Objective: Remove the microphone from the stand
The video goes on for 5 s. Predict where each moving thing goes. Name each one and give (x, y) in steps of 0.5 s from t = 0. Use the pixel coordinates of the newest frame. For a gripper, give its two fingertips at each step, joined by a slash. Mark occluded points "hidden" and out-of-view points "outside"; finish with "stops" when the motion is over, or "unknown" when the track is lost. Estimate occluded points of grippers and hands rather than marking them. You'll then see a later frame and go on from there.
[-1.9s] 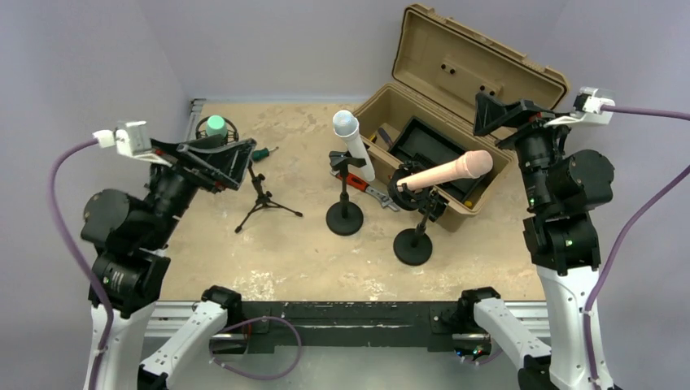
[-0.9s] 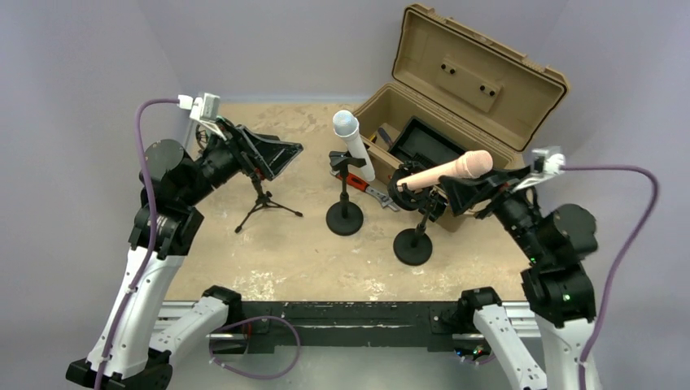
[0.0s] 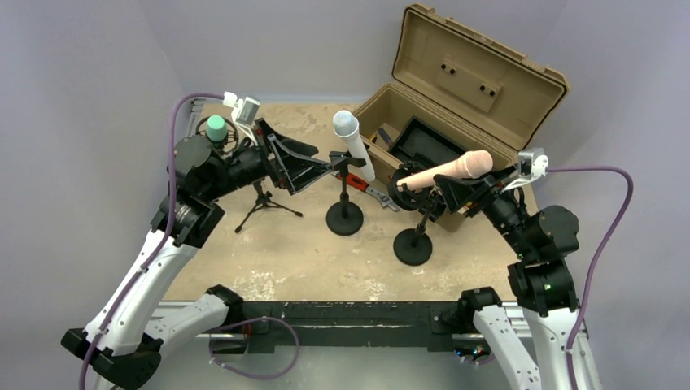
pink microphone: (450, 170) (455, 168) (477, 147) (393, 170) (356, 191) (349, 201) (347, 205) (334, 206) (291, 211) (233, 232) (211, 260)
robot's left gripper: (318, 149)/(332, 164) (327, 149)/(341, 164) (327, 144)/(344, 161) (315, 161)/(332, 184) (333, 188)/(348, 211) (335, 196)/(349, 216) (346, 205)/(351, 215) (339, 210)/(345, 217) (277, 202)/(289, 204) (220, 227)/(229, 220) (205, 266)/(207, 256)
robot's right gripper: (436, 173)/(454, 165) (449, 165)/(460, 161) (471, 147)/(483, 144) (396, 149)/(401, 141) (352, 193)/(354, 184) (348, 197)/(348, 188) (345, 203)/(345, 194) (346, 201)/(356, 175) (382, 169)/(408, 149) (395, 162)/(423, 146) (406, 163)/(436, 147)

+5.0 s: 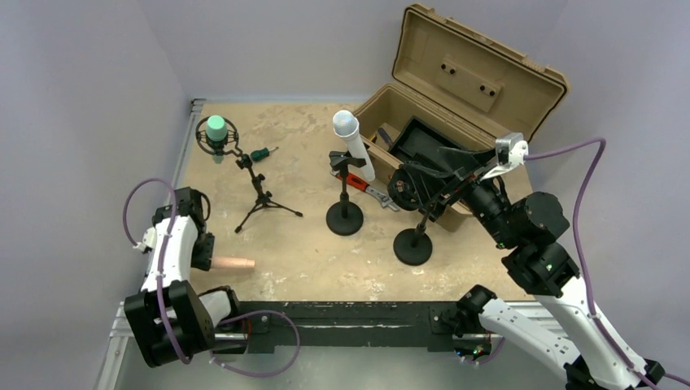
robot's left gripper: (206, 268)/(207, 258) (203, 281)/(204, 271) (204, 277)/(205, 267) (203, 286)/(208, 256) (205, 263)/(216, 230) (235, 218)/(261, 198) (330, 215)/(354, 227) (372, 222)/(393, 244) (368, 215)/(389, 239) (361, 212)/(382, 236) (347, 206)/(370, 231)
robot's right gripper: (406, 163)/(436, 147) (418, 164)/(451, 147) (419, 163)/(453, 146) (417, 161)/(451, 144) (408, 159)/(443, 144) (414, 157)/(450, 152) (450, 168)/(484, 178) (443, 186)/(473, 194) (434, 188)/(455, 194) (426, 191)/(440, 196) (424, 190)/(436, 197)

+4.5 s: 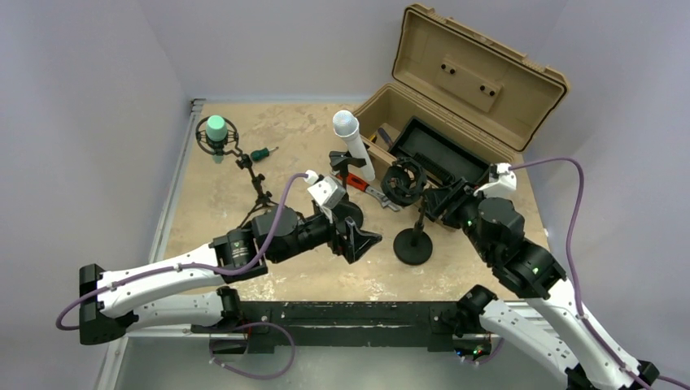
robot's right gripper: (426, 191)/(440, 196) (425, 191)/(437, 198) (429, 197)/(440, 204) (432, 200)/(442, 207) (444, 196)/(459, 202) (432, 190)/(433, 190) (426, 194)/(427, 194) (423, 205)/(424, 205) (426, 196)/(430, 196) (433, 188)/(438, 188) (432, 196)/(436, 196)

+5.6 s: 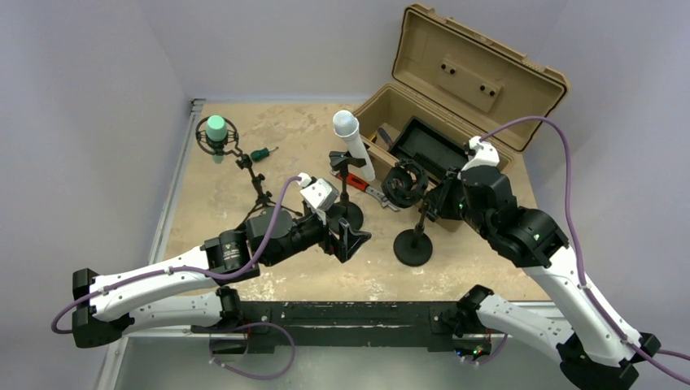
robot's left gripper: (347, 209)/(370, 233) (347, 209)/(371, 234) (350, 213)/(374, 237) (335, 205)/(363, 227) (293, 180)/(328, 193) (290, 190)/(324, 202) (296, 203)/(328, 217) (293, 205)/(324, 219) (301, 205)/(332, 220) (298, 193)/(329, 206) (306, 165)/(335, 186)
robot's right gripper: (428, 196)/(431, 196) (430, 201)/(433, 202) (431, 219)/(434, 220) (427, 221)/(429, 222) (415, 185)/(439, 187) (365, 163)/(392, 148) (343, 150)/(376, 140) (341, 143)/(372, 134) (341, 135)/(371, 127) (344, 132)/(358, 126) (338, 136)/(351, 129)

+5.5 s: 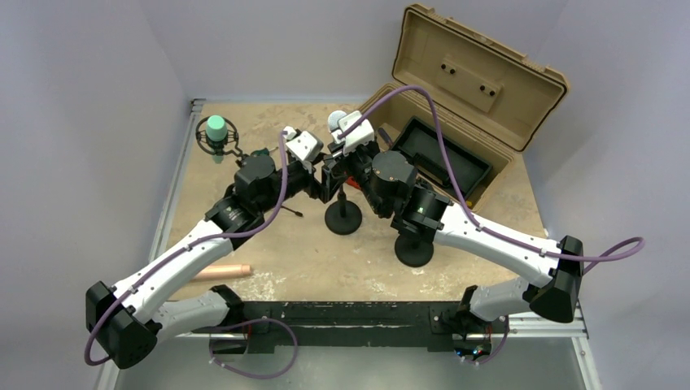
white microphone: (348, 143) (348, 144) (349, 142) (365, 131) (378, 149) (345, 191) (301, 236) hidden (222, 251) stops
robot's left gripper: (327, 155)/(347, 174) (329, 153)/(347, 170) (332, 161)/(339, 168) (332, 162)/(340, 170) (324, 157)/(347, 179) (305, 163)/(328, 192) (196, 175)/(236, 195) (126, 196)/(175, 204) (116, 207)/(166, 214) (123, 209)/(171, 217) (135, 208)/(181, 217)
robot's right gripper: (336, 137)/(349, 129) (336, 137)/(349, 129) (335, 139)/(347, 132) (365, 112)/(380, 108) (386, 127)/(401, 121) (348, 178)/(357, 168) (279, 245)/(284, 232) (236, 249)/(239, 237) (216, 252)/(218, 241) (208, 251)/(210, 241) (204, 257)/(208, 237)

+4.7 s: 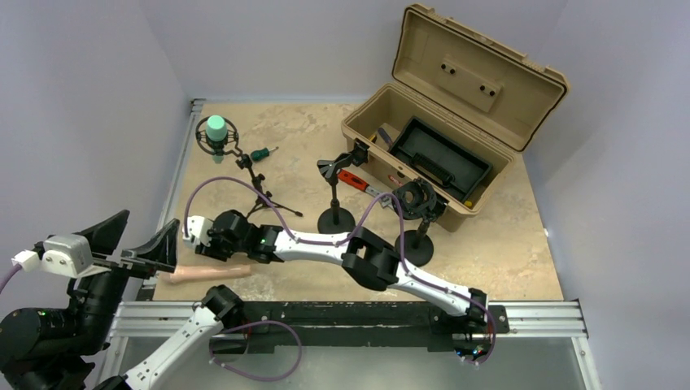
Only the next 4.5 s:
robot's left gripper: (128, 209)/(175, 217) (137, 208)/(182, 217) (138, 204)/(182, 213) (200, 185)/(240, 195) (256, 179)/(289, 191) (253, 183)/(285, 195) (244, 185)/(277, 196) stops
robot's right gripper: (207, 252)/(210, 239) (204, 256)/(209, 235) (209, 212)/(222, 189) (311, 162)/(334, 146) (337, 169)/(354, 166) (331, 166)/(342, 165) (331, 169)/(338, 169) (332, 172)/(339, 171) (332, 185)/(339, 185) (335, 182)/(343, 181)

